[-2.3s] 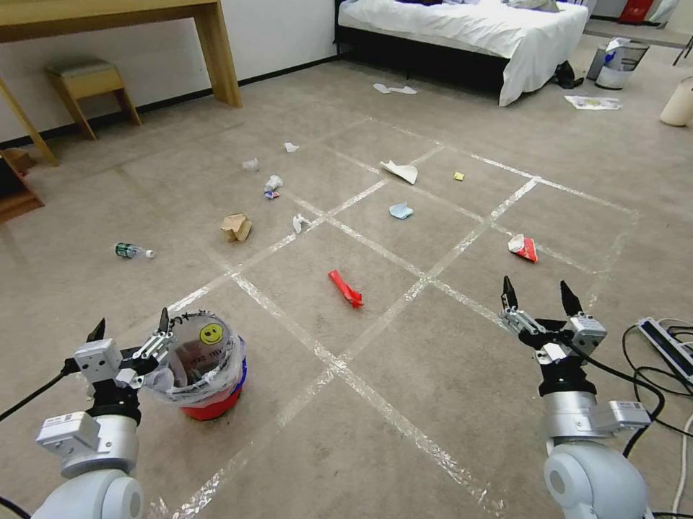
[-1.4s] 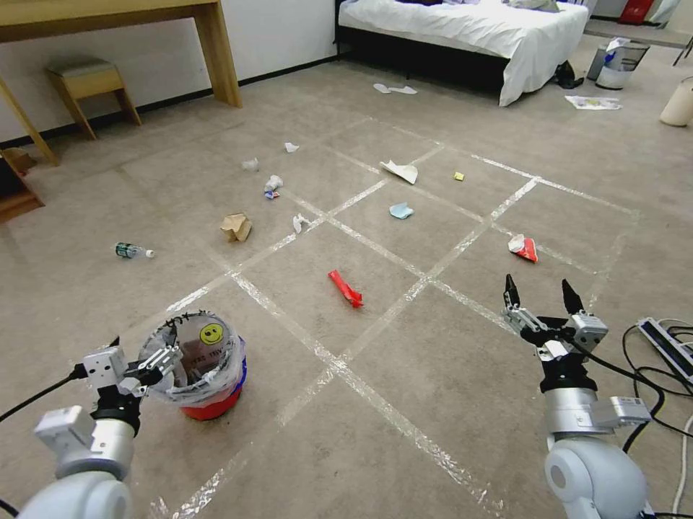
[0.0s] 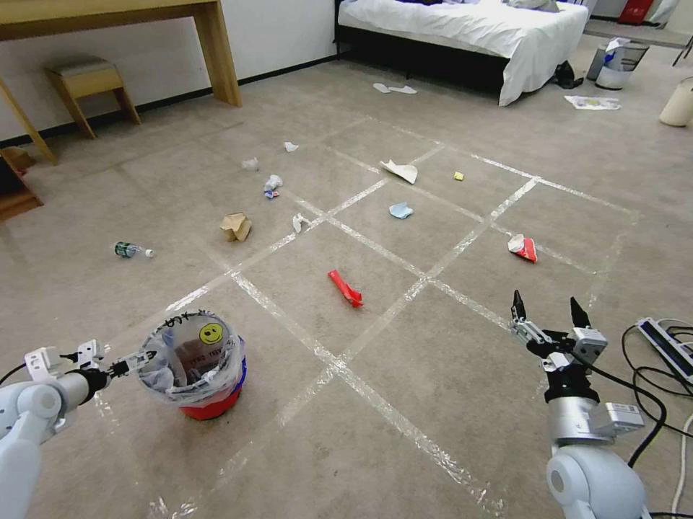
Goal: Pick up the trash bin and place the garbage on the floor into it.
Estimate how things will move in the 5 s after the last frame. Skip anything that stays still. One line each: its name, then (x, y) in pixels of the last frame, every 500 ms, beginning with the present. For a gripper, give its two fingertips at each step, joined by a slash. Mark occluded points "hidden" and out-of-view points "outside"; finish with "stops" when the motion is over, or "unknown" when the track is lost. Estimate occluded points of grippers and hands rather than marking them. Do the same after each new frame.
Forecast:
red trash bin with plastic liner: (194, 364) (194, 364) (194, 364) (194, 364) (194, 373) (187, 360) (180, 356) stops
long red wrapper: (345, 290) (345, 290) (345, 290) (345, 290) (345, 290) (345, 290) (345, 290) (345, 293) (345, 319) (346, 352) (347, 368)
light blue face mask: (401, 211) (401, 211) (401, 211) (401, 211) (401, 211) (401, 211) (401, 211) (401, 213) (405, 229) (410, 248) (412, 257)
robot's left gripper: (120, 369)/(156, 353) (131, 377)/(167, 362) (139, 380)/(172, 367) (151, 376)/(166, 370) (152, 369)/(153, 369) (140, 345)/(141, 344) (127, 346)/(129, 345) (120, 347)/(121, 346) (121, 344)/(122, 343) (122, 347)/(123, 346) (124, 349)/(126, 348)

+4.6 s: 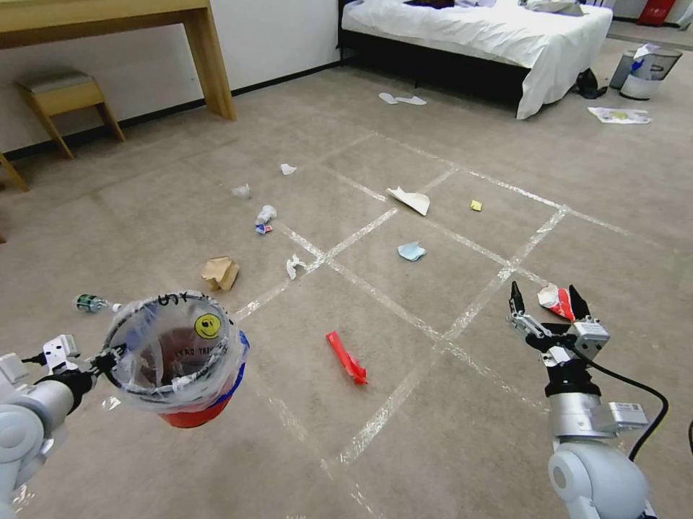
red trash bin with plastic liner: (177, 358) (178, 359) (180, 361) (187, 364) (187, 367) (181, 369) (177, 373) (173, 373) stops
long red wrapper: (346, 359) (347, 370) (348, 379) (348, 379) (348, 379) (348, 379) (348, 379) (348, 379) (348, 379) (348, 379) (348, 367)
robot's left gripper: (122, 347)/(124, 347) (125, 350)/(126, 349) (127, 350)/(128, 349) (128, 353)/(130, 352) (134, 358)/(135, 357) (129, 362)/(130, 361) (123, 368)/(124, 367) (121, 368)/(122, 367) (116, 366)/(117, 365) (114, 369)/(116, 368) (108, 370)/(110, 369)
robot's right gripper: (573, 289)/(516, 285) (573, 290)/(516, 285) (573, 288)/(516, 283) (534, 286)/(484, 285) (423, 353)/(386, 353) (377, 378)/(342, 381) (378, 385)/(345, 394) (379, 391)/(350, 409) (370, 385)/(342, 404) (363, 380)/(338, 396) (355, 383)/(345, 390)

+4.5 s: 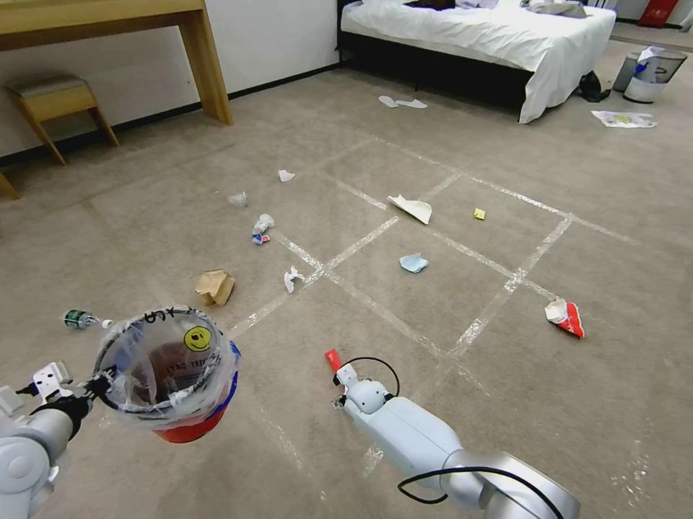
red trash bin with plastic liner: (168, 373) (169, 374) (169, 375) (175, 372) (193, 370) (209, 372) (210, 371) (210, 368) stops
long red wrapper: (348, 379) (348, 367) (348, 354) (349, 311) (371, 233) (356, 201) (256, 223) (178, 260) (156, 302) (163, 315) (173, 319)
robot's left gripper: (114, 369)/(116, 368) (108, 370)/(110, 369) (115, 373)/(116, 372) (119, 367)/(121, 366) (142, 359)/(143, 358) (157, 358)/(158, 357) (159, 355)/(161, 355) (159, 354)/(160, 353) (157, 348)/(158, 348) stops
robot's right gripper: (363, 380)/(338, 396) (355, 383)/(345, 390) (364, 386)/(363, 387) (346, 316)/(346, 316) (384, 250)/(384, 250) (353, 223)/(353, 223) (260, 233)/(259, 233) (180, 287)/(180, 287) (168, 330)/(168, 330) (178, 334)/(178, 334) (187, 336)/(186, 337)

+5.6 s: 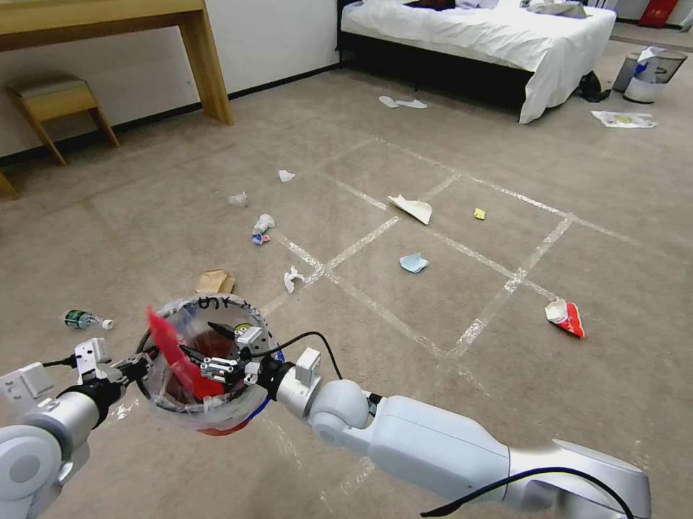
red trash bin with plastic liner: (209, 363) (206, 363) (202, 360) (195, 356) (190, 357) stops
long red wrapper: (181, 356) (179, 356) (175, 354) (167, 351) (162, 353) stops
light blue face mask: (414, 263) (414, 263) (414, 263) (414, 263) (413, 264) (414, 274) (418, 291) (423, 318) (427, 336) (429, 344) (432, 356)
robot's left gripper: (157, 348)/(158, 347) (156, 349)/(157, 348) (147, 348)/(148, 347) (138, 347)/(139, 347) (132, 351)/(134, 350) stops
robot's right gripper: (212, 326)/(186, 346) (222, 292)/(179, 321) (336, 184)/(295, 193) (557, 172)/(498, 180) (645, 238)/(572, 236) (638, 258)/(567, 254) (636, 262)/(565, 257) (636, 263)/(565, 259) (626, 263)/(557, 259) (606, 265)/(541, 261) (600, 267)/(536, 265)

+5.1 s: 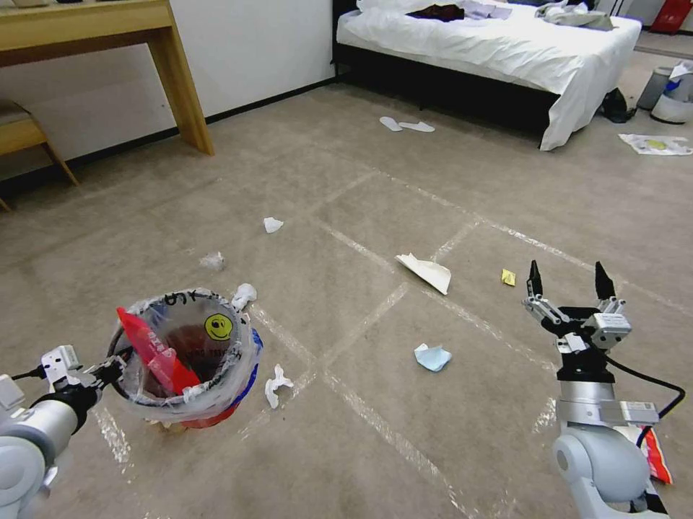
red trash bin with plastic liner: (185, 357) (184, 356) (180, 355) (174, 353) (169, 353) (171, 354) (172, 354) (170, 356) (169, 361) (164, 361) (163, 358)
long red wrapper: (157, 354) (156, 352) (152, 352) (145, 349) (140, 349) (142, 350) (143, 351) (141, 354) (140, 359) (135, 359) (133, 357)
light blue face mask: (432, 358) (436, 368) (438, 375) (439, 377) (439, 381) (441, 392) (443, 397) (444, 398) (444, 398) hidden hidden
robot's left gripper: (129, 351)/(130, 350) (127, 350)/(129, 349) (122, 349)/(124, 348) (116, 348)/(117, 347) (111, 348)/(113, 347) (113, 350)/(115, 349) (115, 350)/(116, 350) (113, 352)/(115, 351) (112, 358)/(113, 357) (106, 357)/(107, 356) (103, 355)/(104, 354)
robot's right gripper: (600, 266)/(536, 264) (591, 267)/(527, 265) (597, 266)/(532, 265) (591, 266)/(527, 264) (589, 267)/(525, 265) (585, 269)/(523, 267) (581, 305)/(526, 291) (503, 398)/(465, 375) (466, 418)/(433, 397) (453, 402)/(422, 384) (445, 401)/(423, 388)

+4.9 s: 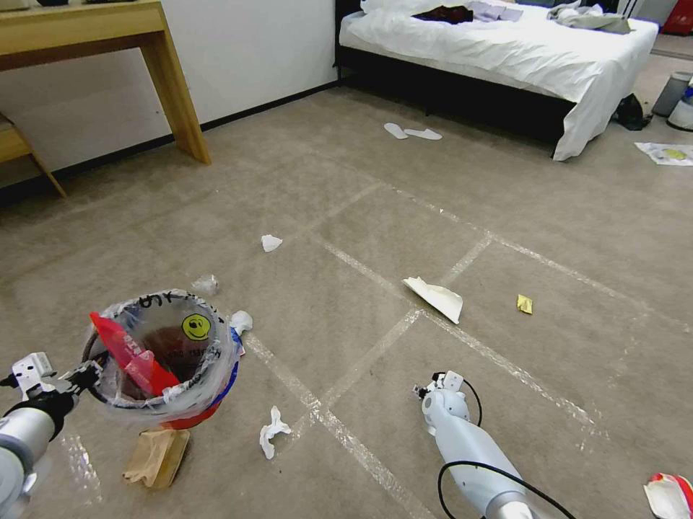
red trash bin with plastic liner: (162, 358) (164, 359) (167, 360) (178, 360) (194, 361) (197, 357) (196, 353) stops
long red wrapper: (133, 357) (134, 358) (137, 359) (149, 359) (167, 359) (170, 354) (169, 351) stops
light blue face mask: hidden hidden (445, 379) (404, 289) (306, 244) (241, 267) (204, 307) (193, 333) (210, 333) (222, 332) (215, 334)
robot's left gripper: (104, 355)/(105, 354) (105, 355)/(107, 354) (106, 357)/(107, 356) (120, 357)/(121, 357) (136, 355)/(138, 354) (140, 349)/(141, 348) stops
robot's right gripper: (445, 401)/(421, 387) (446, 403)/(438, 398) (449, 393)/(449, 393) (405, 292)/(405, 292) (310, 272)/(309, 272) (242, 280)/(242, 280) (202, 328)/(202, 329) (194, 357)/(193, 357) (207, 355)/(207, 355) (234, 344)/(234, 344) (223, 348)/(222, 348)

